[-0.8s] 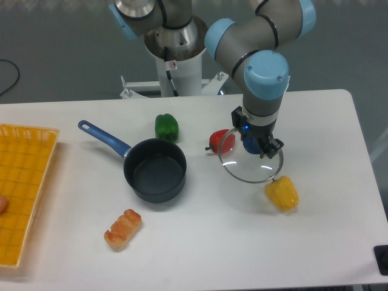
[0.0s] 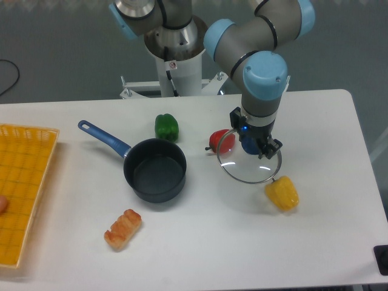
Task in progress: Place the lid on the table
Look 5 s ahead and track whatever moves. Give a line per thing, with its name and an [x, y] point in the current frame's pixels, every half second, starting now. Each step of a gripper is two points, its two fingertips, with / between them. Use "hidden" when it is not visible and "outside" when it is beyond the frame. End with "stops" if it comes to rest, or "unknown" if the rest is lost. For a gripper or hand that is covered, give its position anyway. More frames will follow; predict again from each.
glass lid with blue knob: [249, 155] [244, 164] [239, 172] [236, 183] [233, 188] [230, 187] [229, 187] [228, 188] [226, 189] stops
gripper: [257, 153]/[247, 144] [254, 155]/[243, 146] [242, 164]/[230, 156] [247, 179]/[235, 171] [242, 186]/[230, 178] [238, 185]/[226, 177] [235, 184]/[224, 176] [236, 187]/[225, 179] [233, 188]/[222, 180] stops

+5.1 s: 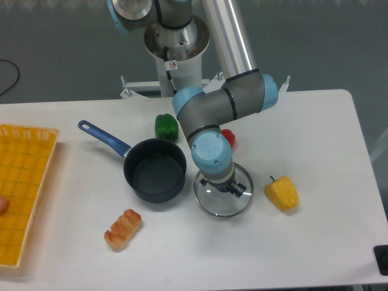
gripper: [230, 188]/[219, 180] [229, 188]/[219, 180] [228, 189]/[217, 181] [227, 189]/[216, 181] [227, 189]/[216, 181] [227, 190]/[216, 181] [227, 190]/[216, 181] [229, 191]/[215, 181] [230, 193]/[213, 180] [233, 195]/[210, 179] [234, 196]/[210, 178]

